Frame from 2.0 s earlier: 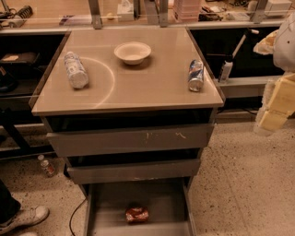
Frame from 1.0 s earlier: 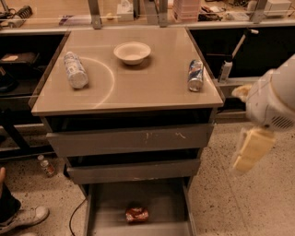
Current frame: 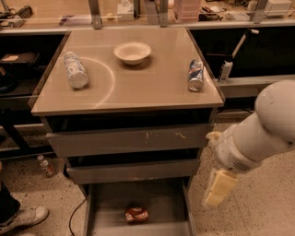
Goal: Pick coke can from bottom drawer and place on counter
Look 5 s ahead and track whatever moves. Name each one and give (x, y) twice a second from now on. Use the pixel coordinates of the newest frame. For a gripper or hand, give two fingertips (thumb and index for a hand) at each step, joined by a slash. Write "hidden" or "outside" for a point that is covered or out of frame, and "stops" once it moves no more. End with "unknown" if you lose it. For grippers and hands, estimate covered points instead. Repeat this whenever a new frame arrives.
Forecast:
robot gripper: (208, 206)/(207, 136) (187, 220)/(188, 157) (178, 224)/(181, 165) (162, 224)/(166, 169) (147, 224)/(154, 173) (147, 225)/(153, 176) (144, 227)/(151, 182) (143, 228)/(150, 186) (142, 228)/(148, 188) (136, 228)/(143, 189) (130, 228)/(136, 190)
human hand: (0, 162)/(0, 168) (9, 161)/(1, 165) outside outside outside outside (3, 163)/(0, 167) (8, 164)/(1, 168) outside outside outside

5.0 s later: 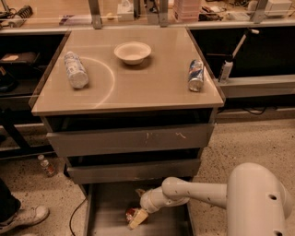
robot gripper: (130, 228)/(136, 190) (130, 229)/(136, 192) (130, 231)/(135, 195) (130, 231)/(134, 195) (130, 231)/(134, 197) (130, 232)/(133, 200) (130, 233)/(133, 203) (128, 227)/(131, 209) (128, 226)/(131, 210) (128, 224)/(132, 207) (130, 223)/(134, 205)
human hand: outside (0, 162)/(0, 168) (2, 159)/(0, 165) (6, 157)/(1, 164) outside outside outside outside outside outside outside

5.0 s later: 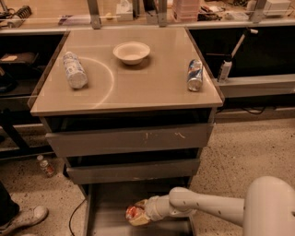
red coke can: (138, 214) (141, 214) (140, 216) (139, 215) (136, 212) (130, 205) (130, 201) (125, 189) (118, 166) (118, 160) (116, 145)
robot gripper: (130, 223)/(134, 205) (132, 222)/(136, 204) (131, 224)/(135, 206) (129, 224)/(134, 204) (125, 222)/(130, 200) (120, 216)/(125, 193) (120, 213)/(125, 189) (115, 201)/(120, 175) (107, 179)/(112, 151) (107, 173)/(111, 145) (106, 158)/(110, 129)

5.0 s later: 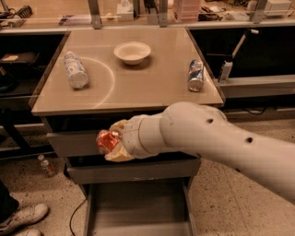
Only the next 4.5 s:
red coke can: (116, 145) (116, 119) (116, 103) (117, 93) (118, 73) (124, 68) (127, 74) (129, 79) stops
robot gripper: (106, 158)/(110, 129) (106, 132)/(112, 101) (105, 115)/(112, 83) (106, 105)/(112, 75) (107, 85)/(113, 55) (113, 79)/(116, 53) (117, 84)/(120, 61) (118, 88)/(121, 66) stops

